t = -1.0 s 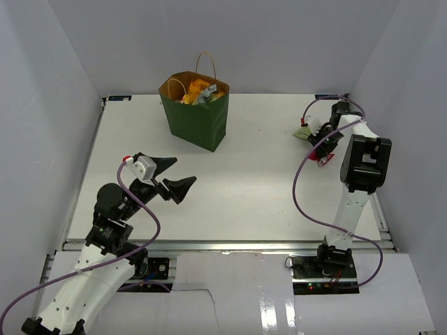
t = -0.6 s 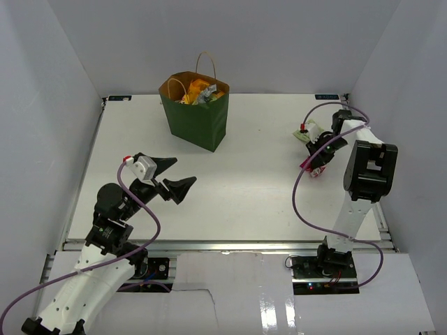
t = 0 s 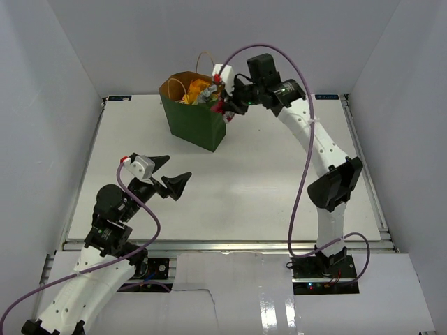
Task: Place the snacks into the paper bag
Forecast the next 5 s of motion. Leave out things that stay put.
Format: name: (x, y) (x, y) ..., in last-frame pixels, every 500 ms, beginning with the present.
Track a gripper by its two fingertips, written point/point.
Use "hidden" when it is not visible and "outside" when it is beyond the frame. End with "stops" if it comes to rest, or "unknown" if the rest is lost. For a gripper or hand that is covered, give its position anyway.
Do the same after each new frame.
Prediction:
red snack packet: (223, 110) hidden (185, 85) (191, 88) (189, 88) (189, 88) (189, 88) (189, 88) (189, 88) (186, 88) (187, 84)
light green snack packet: hidden (308, 131) (308, 131) (308, 131) (308, 131) (308, 131) (307, 132) (298, 124) (227, 93) (189, 87) (183, 97)
robot's right gripper: (223, 108)/(224, 106) (196, 63)/(198, 62) (187, 86)/(199, 72) (248, 76)/(268, 60) (310, 132)/(330, 140) (310, 130)/(323, 138) (313, 132)/(316, 133) (302, 122)/(303, 122) (216, 65)/(217, 64) (192, 81)/(195, 79) (206, 89)/(224, 71)

